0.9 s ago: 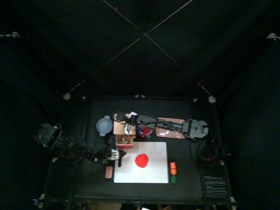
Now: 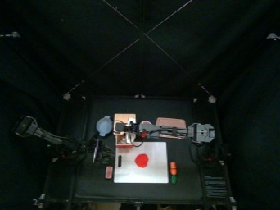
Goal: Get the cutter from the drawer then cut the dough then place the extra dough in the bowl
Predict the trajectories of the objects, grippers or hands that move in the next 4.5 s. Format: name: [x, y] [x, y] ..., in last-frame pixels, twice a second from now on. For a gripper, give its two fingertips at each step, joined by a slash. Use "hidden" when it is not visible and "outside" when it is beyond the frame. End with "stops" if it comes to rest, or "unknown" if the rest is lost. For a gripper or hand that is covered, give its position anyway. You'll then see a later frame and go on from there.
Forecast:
round metal cutter: [125, 141] [125, 141] [125, 141] [125, 141] [125, 141] [125, 141] [126, 141] [128, 142] [138, 145] [152, 150]
robot's left gripper: [115, 148]/[115, 154] [113, 146]/[112, 153] [113, 146]/[112, 153] [113, 146]/[112, 153] [113, 146]/[112, 153] [113, 145]/[112, 152] [113, 145]/[112, 152] [113, 145]/[112, 152] [113, 143]/[113, 150] [113, 140]/[113, 146]
robot's right gripper: [122, 133]/[122, 131] [119, 144]/[120, 135] [120, 144]/[121, 136] [121, 145]/[122, 137] [121, 143]/[122, 135] [122, 142]/[122, 137] [121, 140]/[121, 136] [127, 137]/[128, 133] [134, 139]/[134, 134] [151, 147]/[151, 143]

